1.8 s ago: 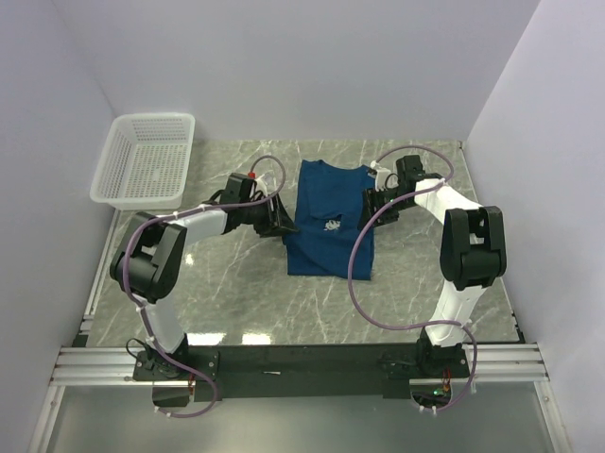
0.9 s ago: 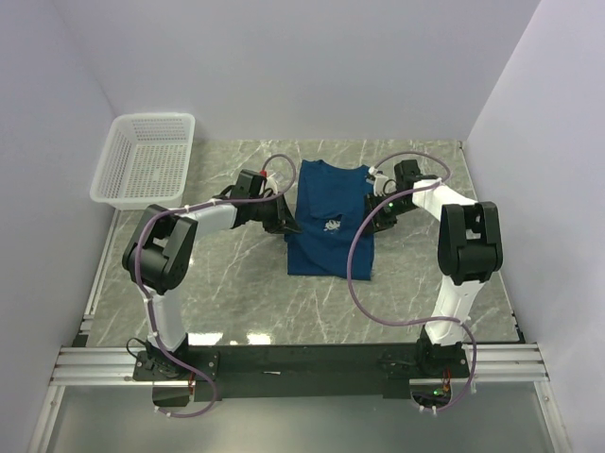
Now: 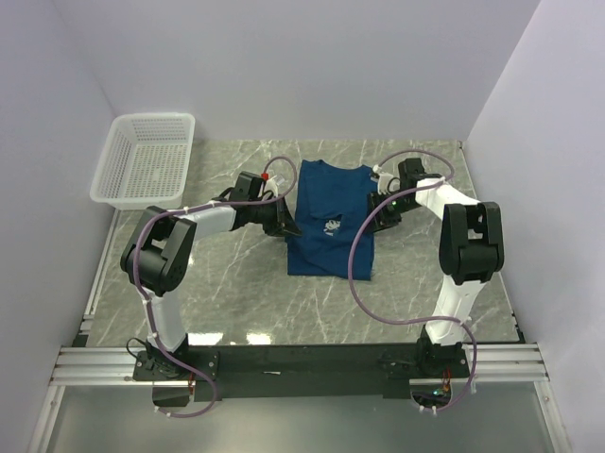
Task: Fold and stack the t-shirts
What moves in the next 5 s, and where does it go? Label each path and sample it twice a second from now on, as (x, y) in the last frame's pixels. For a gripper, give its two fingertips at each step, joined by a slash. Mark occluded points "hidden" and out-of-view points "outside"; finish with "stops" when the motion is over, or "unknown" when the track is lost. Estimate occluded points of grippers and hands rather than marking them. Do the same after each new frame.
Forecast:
blue t-shirt: (333, 221) (333, 221) (333, 221) (333, 221) (333, 222) (334, 235) (334, 247) (334, 247) (334, 248) (334, 251) (334, 253)
robot's left gripper: (301, 235)/(302, 234) (301, 234)/(302, 233) (302, 233)/(303, 233) (301, 233)/(302, 233) (297, 247)/(298, 247) (299, 289)/(302, 289) (290, 309)/(301, 312) (281, 303)/(300, 303) (302, 305)/(302, 305) (294, 339)/(300, 343) (276, 312)/(298, 315)
robot's right gripper: (363, 232)/(370, 231) (360, 231)/(367, 230) (366, 229)/(366, 229) (361, 227)/(361, 227) (366, 244)/(366, 244) (359, 299)/(359, 299) (383, 326)/(378, 302) (358, 309)/(362, 291) (352, 315)/(352, 315) (365, 350)/(357, 335) (353, 287)/(357, 273)

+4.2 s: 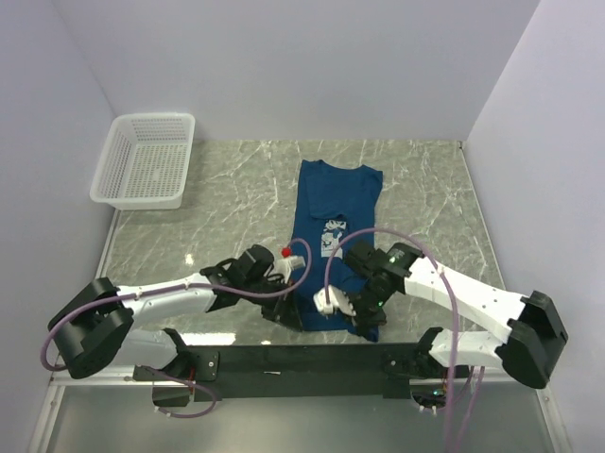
robot's left gripper: (302, 329)/(302, 329) (283, 307)/(300, 314) (285, 310)/(298, 313) (299, 315)/(299, 315) (286, 358)/(296, 364) (285, 333)/(300, 340) (284, 349)/(298, 346) (293, 344)/(300, 342) (300, 340)/(300, 340) (302, 340)/(302, 340) (301, 320)/(301, 320)
robot's right gripper: (358, 334)/(358, 334) (360, 304)/(361, 287) (350, 285)/(356, 271) (350, 283)/(355, 271) (350, 285)/(355, 272) (353, 336)/(345, 317) (369, 343)/(358, 323) (371, 348)/(359, 332) (373, 351)/(361, 339) (364, 348)/(364, 348) (356, 319)/(356, 319)

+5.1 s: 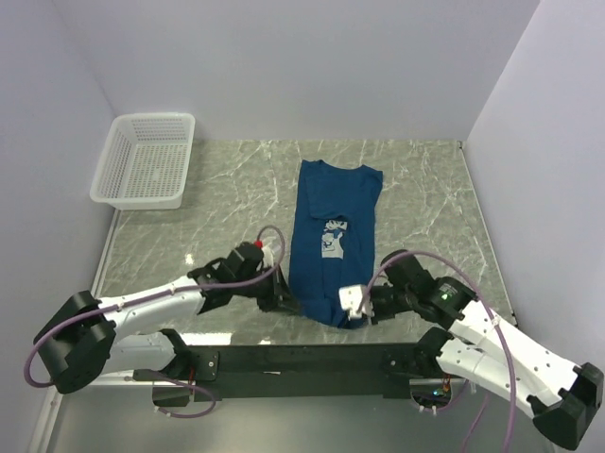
blue t-shirt: (334, 244) (336, 228) (336, 220) (336, 215) (336, 214) (336, 214) (336, 214) (336, 214) (331, 259) (330, 264) (330, 264)
robot's left gripper: (301, 308)/(301, 308) (309, 244)/(309, 244) (314, 202)/(314, 202) (312, 193)/(312, 193) (311, 192)/(311, 192) (284, 178)/(294, 170) (288, 259)/(301, 254) (302, 251)/(304, 250) (304, 308)/(309, 307) (271, 256)/(290, 252) (264, 262)/(280, 258)
robot's right gripper: (357, 309)/(357, 309) (368, 238)/(368, 238) (366, 208)/(366, 208) (366, 197)/(366, 197) (367, 195)/(367, 195) (371, 195)/(382, 190) (369, 244)/(380, 241) (363, 255)/(369, 255) (380, 285)/(387, 283) (356, 257)/(357, 238) (311, 250)/(311, 246)

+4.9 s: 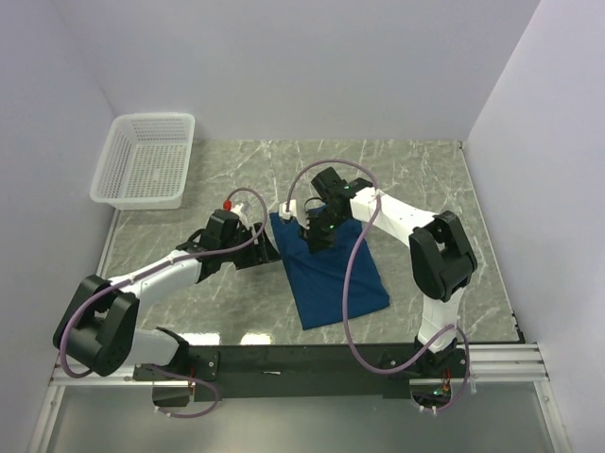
robot's left gripper: (262, 261)/(280, 257) (281, 243)/(293, 241) (286, 242)/(297, 241) (301, 249)/(312, 249) (301, 238)/(310, 238) (292, 251)/(303, 251) (296, 252)/(296, 252) (289, 257)/(289, 257) (290, 258)/(290, 258) (292, 256)/(292, 256) (288, 252)/(288, 252)
robot's right gripper: (310, 253)/(310, 248) (320, 253)/(321, 247) (332, 277)/(332, 274) (329, 267)/(330, 244) (341, 241)/(346, 232) (346, 246)/(354, 236) (350, 245)/(352, 243) (364, 234)/(364, 234) (350, 240)/(361, 232) (354, 243)/(355, 242) (369, 230)/(369, 230)

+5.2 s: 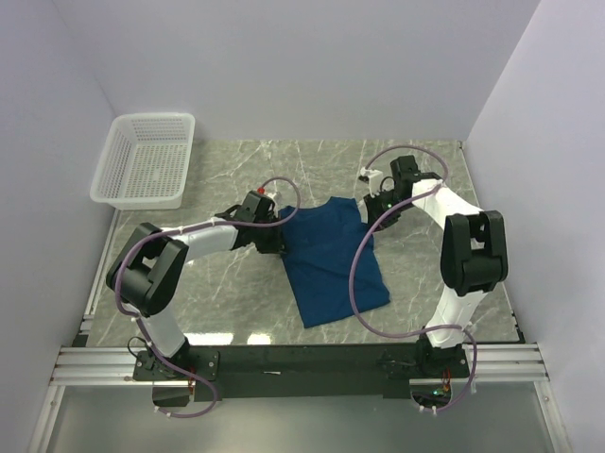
blue t-shirt: (332, 262) (332, 262) (332, 262) (331, 262) (330, 262) (329, 261) (327, 260) (321, 250) (316, 232) (312, 221) (310, 220)
robot's left gripper: (288, 251)/(288, 251) (289, 241)/(294, 241) (271, 220)/(287, 225) (309, 299)/(315, 320) (316, 302)/(322, 318) (310, 303)/(321, 328) (322, 315)/(322, 315) (307, 300)/(307, 300) (280, 202)/(280, 202) (274, 212)/(274, 212) (266, 208)/(270, 208)
robot's right gripper: (368, 231)/(368, 231) (362, 226)/(363, 225) (362, 243)/(374, 221) (385, 319)/(374, 293) (380, 299)/(374, 286) (377, 292)/(377, 292) (377, 293)/(377, 292) (371, 265)/(371, 265) (329, 191)/(329, 191) (329, 188)/(329, 187) (325, 189)/(331, 183)

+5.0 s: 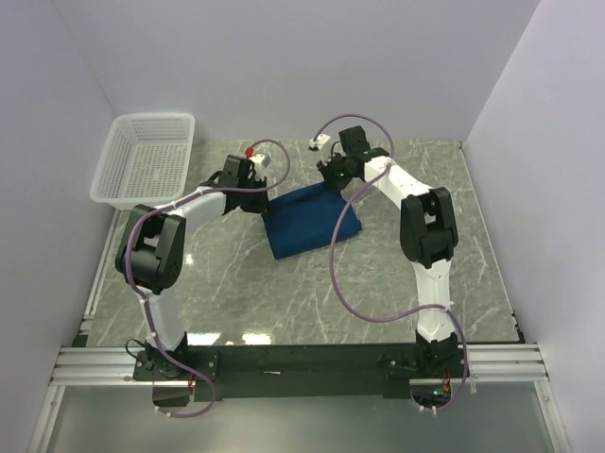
blue t-shirt: (310, 220) (307, 220) (309, 220) (310, 221) (311, 221) (313, 220) (323, 218) (407, 207) (419, 206) (426, 206) (426, 206)
robot's left gripper: (268, 209)/(270, 209) (271, 190)/(279, 188) (305, 238)/(308, 236) (301, 246)/(304, 244) (263, 187)/(280, 188) (227, 238)/(248, 237) (226, 251)/(245, 249) (235, 257)/(253, 256) (234, 257)/(254, 255) (196, 228)/(225, 220) (187, 235)/(217, 227)
robot's right gripper: (327, 188)/(329, 186) (338, 194)/(338, 194) (324, 229)/(324, 229) (338, 231)/(338, 231) (352, 209)/(365, 207) (338, 226)/(353, 223) (351, 228)/(351, 228) (444, 224)/(444, 224) (460, 215)/(480, 209) (451, 206)/(489, 208) (465, 213)/(501, 226)

